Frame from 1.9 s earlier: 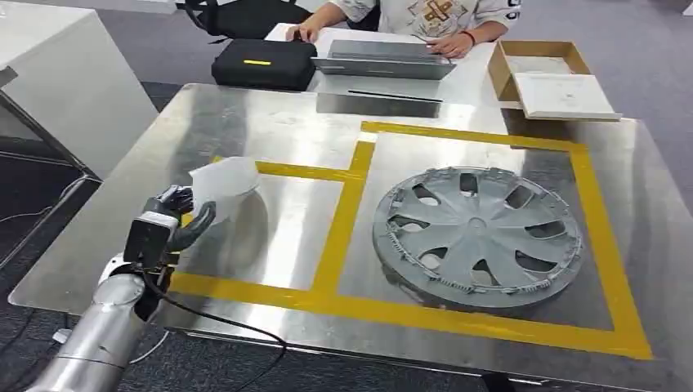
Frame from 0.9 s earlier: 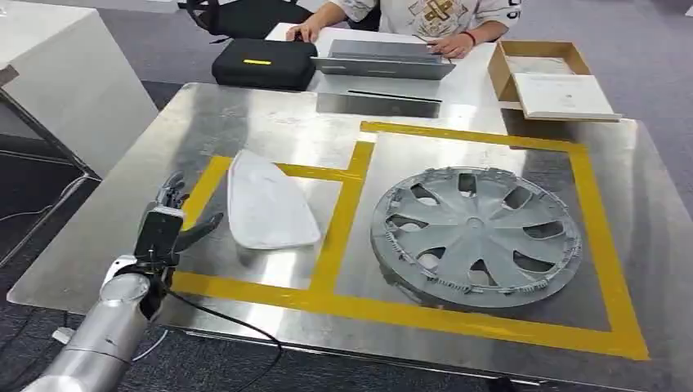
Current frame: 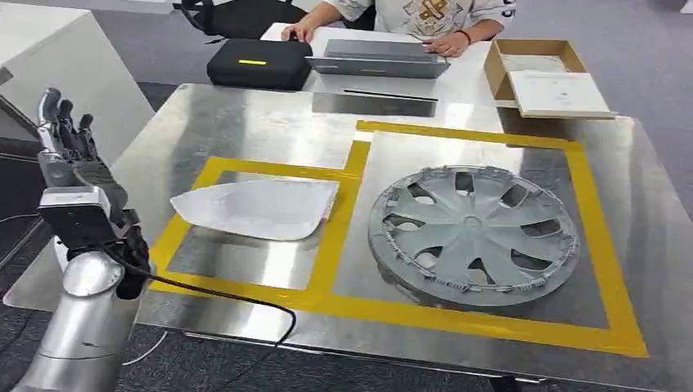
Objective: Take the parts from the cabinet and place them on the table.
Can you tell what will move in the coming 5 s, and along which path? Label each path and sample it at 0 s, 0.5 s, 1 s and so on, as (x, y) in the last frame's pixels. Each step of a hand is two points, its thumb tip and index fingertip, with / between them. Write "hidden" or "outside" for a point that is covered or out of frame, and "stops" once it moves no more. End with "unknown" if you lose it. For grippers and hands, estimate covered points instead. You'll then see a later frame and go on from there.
white curved plastic cover: (261, 208) (256, 194) (271, 184) (281, 166) (291, 149) (292, 132) (293, 116) (302, 101) (311, 87) (316, 72) (317, 59)
five-fingered robot hand: (78, 171)/(54, 91) (79, 165)/(91, 87) (74, 164)/(84, 89) (102, 198)/(117, 111) (130, 233)/(150, 133) (140, 257)/(163, 152) (143, 265)/(168, 159) (155, 259)/(181, 153) (166, 254)/(194, 147) (175, 249)/(204, 143) (179, 247)/(208, 144)
human hand on the left: (310, 40)/(301, 41) (309, 42)/(300, 43) (316, 36)/(307, 36) (342, 24)/(333, 25) (368, 12)/(358, 14) (370, 6)/(361, 8) (362, 4)/(353, 5) outside outside outside outside
human hand on the right: (423, 41)/(426, 49) (419, 41)/(421, 49) (427, 37)/(429, 44) (416, 22)/(418, 28) (406, 7)/(408, 12) outside outside outside outside outside outside

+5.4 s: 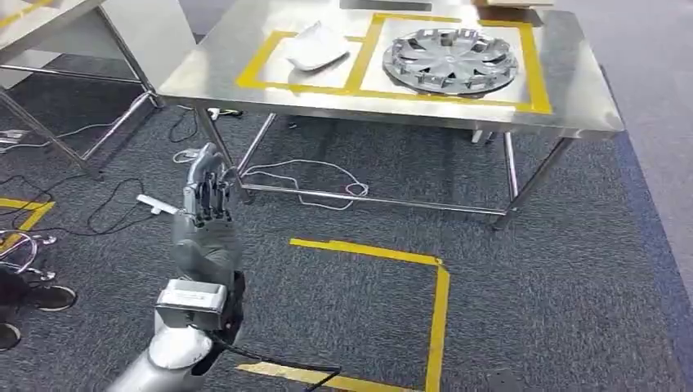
white curved plastic cover: (317, 48) (310, 46) (323, 38) (299, 35) (253, 37) (183, 43) (101, 54) (22, 77) hidden hidden hidden
five-fingered robot hand: (183, 246)/(211, 145) (207, 256)/(247, 175) (235, 282)/(264, 246) (209, 347)/(240, 321) (197, 373)/(232, 346) (198, 375)/(232, 349) (197, 376)/(231, 351) (197, 378)/(231, 353) (198, 379)/(231, 354) (200, 377)/(234, 352) (203, 375)/(237, 351)

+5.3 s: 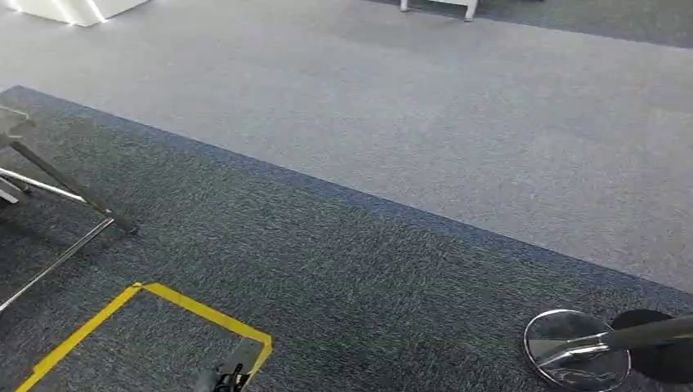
five-fingered robot hand: (205, 374)/(238, 350) (215, 367)/(242, 351) (214, 364)/(241, 349) (205, 363)/(236, 346) (198, 362)/(228, 345) (194, 364)/(221, 346) (190, 366)/(214, 347) (185, 367)/(209, 346) stops

